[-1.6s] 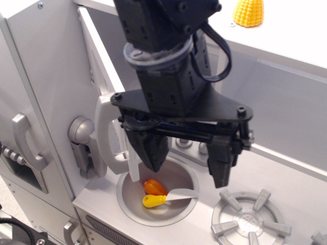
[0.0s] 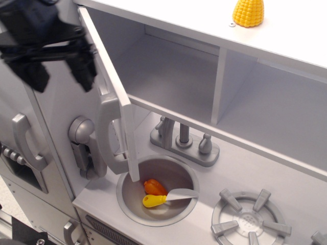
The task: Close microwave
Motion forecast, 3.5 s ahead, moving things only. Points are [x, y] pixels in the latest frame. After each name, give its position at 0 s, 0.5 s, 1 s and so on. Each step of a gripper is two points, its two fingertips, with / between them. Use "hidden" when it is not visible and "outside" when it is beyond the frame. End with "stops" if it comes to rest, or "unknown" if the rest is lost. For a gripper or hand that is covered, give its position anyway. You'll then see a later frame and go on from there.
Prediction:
grey microwave door with handle: [108, 91] [119, 86] [130, 81] [138, 78] [135, 80] [137, 79] [144, 73] [150, 67]
black robot gripper: [41, 92]/[88, 91] [63, 96]/[109, 97] [84, 101]/[129, 102] [100, 106]/[145, 108] [94, 113]/[137, 115] [103, 126]/[145, 128] [118, 116]/[159, 116] [129, 107]/[170, 106]

